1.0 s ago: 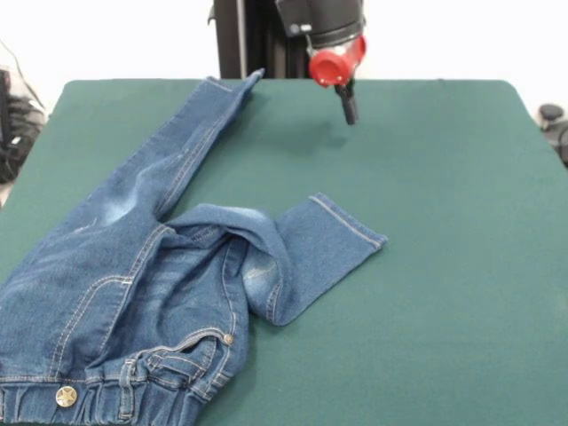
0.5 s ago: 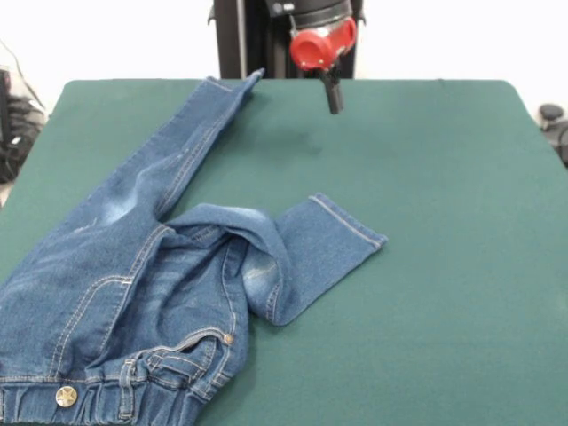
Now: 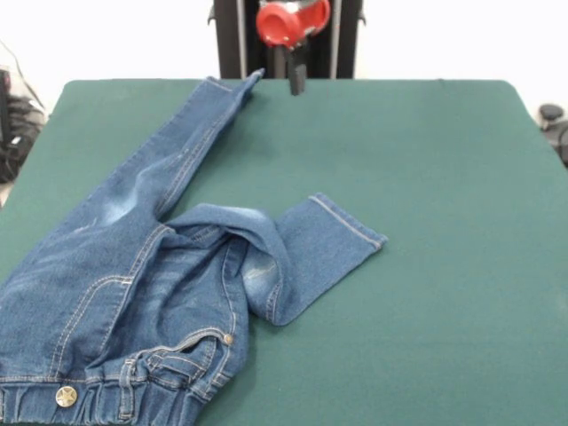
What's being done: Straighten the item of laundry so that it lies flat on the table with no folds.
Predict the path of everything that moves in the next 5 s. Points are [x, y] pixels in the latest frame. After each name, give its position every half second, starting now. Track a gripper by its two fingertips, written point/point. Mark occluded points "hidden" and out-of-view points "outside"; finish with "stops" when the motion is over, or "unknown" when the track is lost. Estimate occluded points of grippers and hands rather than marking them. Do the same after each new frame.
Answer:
red robot gripper with black fingers: [296, 94]/[301, 91] [242, 83]/[249, 81] [190, 83]/[201, 82] [184, 82]/[196, 81] [199, 77]/[211, 76] [209, 86]/[222, 86] [217, 145]/[230, 143] [212, 179]/[257, 175] [233, 187]/[279, 185] [237, 191]/[287, 195] [222, 203]/[267, 216]

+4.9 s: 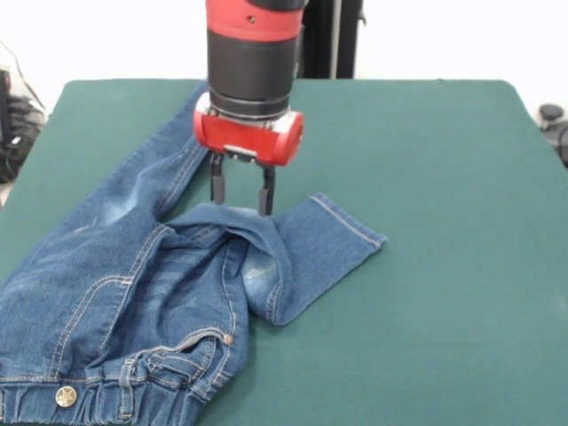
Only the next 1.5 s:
red robot gripper with black fingers: [218, 203]/[264, 215] [239, 201]/[277, 220] [253, 197]/[287, 219] [261, 194]/[294, 218]

